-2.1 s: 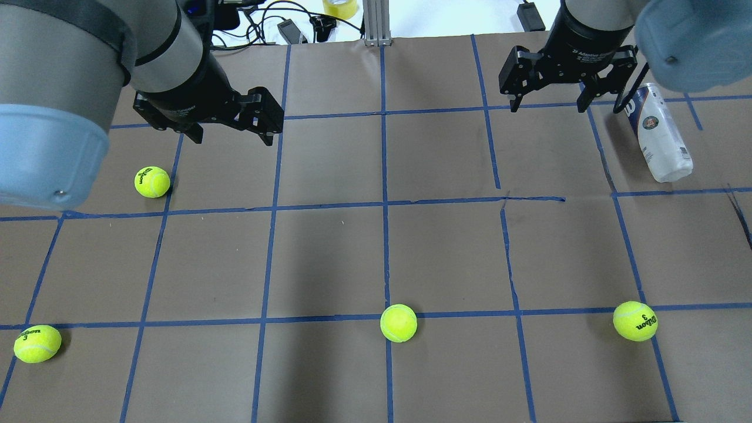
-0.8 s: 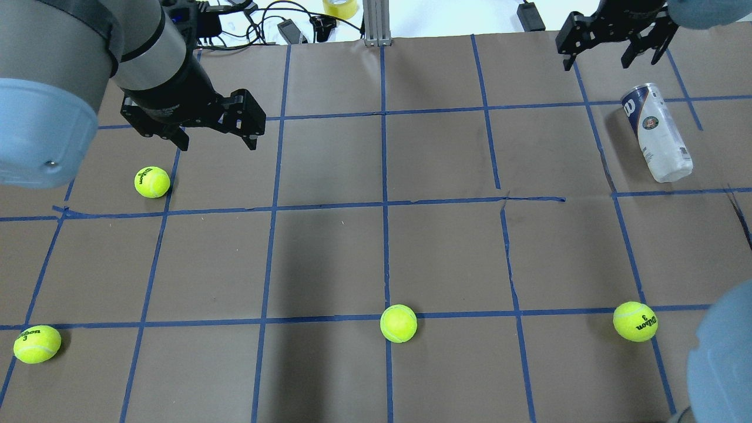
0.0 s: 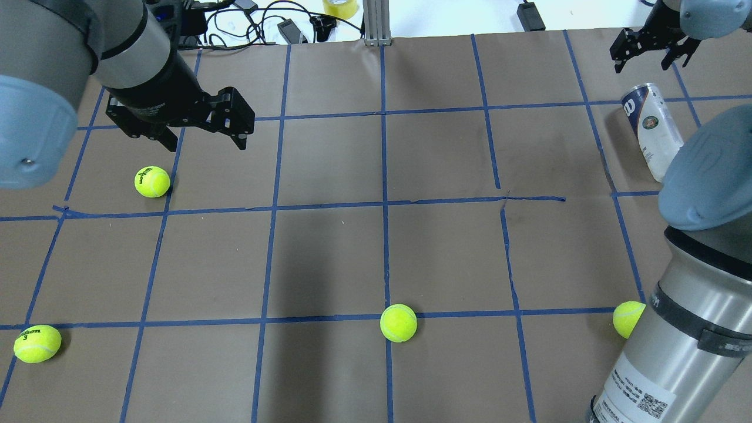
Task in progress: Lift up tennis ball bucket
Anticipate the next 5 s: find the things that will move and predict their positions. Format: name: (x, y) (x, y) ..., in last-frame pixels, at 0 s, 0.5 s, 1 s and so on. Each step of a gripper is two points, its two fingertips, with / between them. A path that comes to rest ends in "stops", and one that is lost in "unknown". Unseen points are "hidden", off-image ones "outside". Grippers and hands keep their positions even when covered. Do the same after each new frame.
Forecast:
white and blue tennis ball can: (657, 132) (657, 132) (658, 132) (661, 131) (662, 121) (627, 104) (563, 104) (495, 122) (433, 141) (400, 159) (388, 171)
robot's left gripper: (178, 145)/(241, 143) (175, 128)/(241, 124) (181, 138)/(246, 134) (192, 158)/(253, 154) stops
robot's right gripper: (621, 67)/(665, 65) (627, 86)/(669, 82) (626, 99)/(665, 96) (625, 107)/(659, 104) (629, 93)/(660, 88) (584, 72)/(614, 63) (506, 82)/(532, 66) (430, 114)/(450, 91) (381, 140)/(392, 113) (345, 174)/(352, 144) (337, 190)/(340, 161)

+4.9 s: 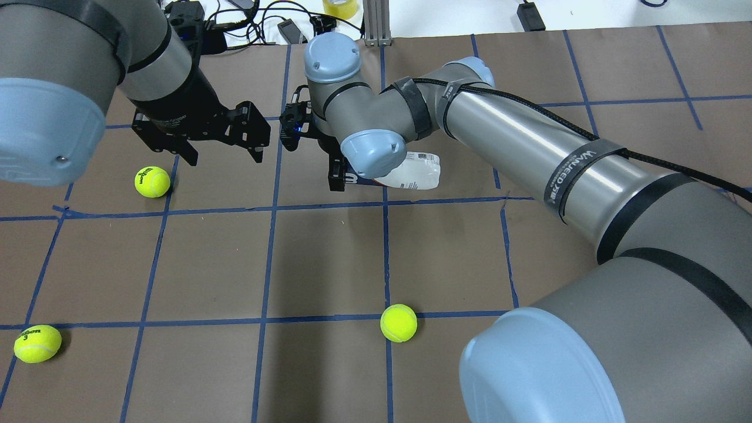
white and blue tennis ball can: (390, 168) (382, 179) (373, 191) (355, 198) (353, 197) (353, 196) (353, 196) (353, 196) (353, 196) (359, 195) (368, 194)
robot's left gripper: (198, 160)/(257, 157) (197, 160)/(257, 157) (196, 159)/(256, 156) (196, 159)/(255, 156) (195, 160)/(255, 156) (196, 166)/(255, 162) (230, 166)/(280, 161) (262, 169)/(300, 164) (297, 182)/(326, 170) (313, 186)/(335, 171) (331, 178)/(334, 175)
robot's right gripper: (341, 186)/(344, 157) (330, 198)/(333, 170) (324, 205)/(329, 176) (305, 205)/(312, 169) (320, 193)/(327, 157) (355, 159)/(367, 125) (420, 117)/(440, 87) (457, 108)/(498, 83) (496, 106)/(556, 95) (503, 102)/(568, 100) (531, 97)/(600, 99)

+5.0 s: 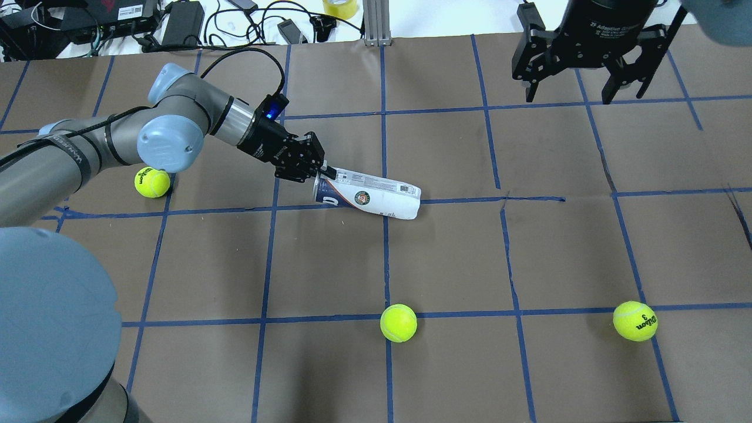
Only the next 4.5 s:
white and blue tennis ball can: (368, 194) (346, 167) (324, 140) (287, 115) (305, 122) (321, 133) stops
robot's left gripper: (331, 178)/(334, 175) (334, 148)/(336, 146) (311, 113)/(314, 111) (288, 88)/(291, 88) (314, 100)/(317, 100) (330, 112)/(333, 113) (322, 105)/(344, 109) (294, 86)/(346, 94) (255, 146)/(315, 155) (203, 161)/(265, 163)
robot's right gripper: (531, 97)/(601, 99) (541, 94)/(613, 96) (530, 95)/(600, 99) (522, 96)/(591, 101) (521, 98)/(589, 103) (519, 103)/(587, 108) (519, 104)/(587, 109) (519, 94)/(586, 99) stops

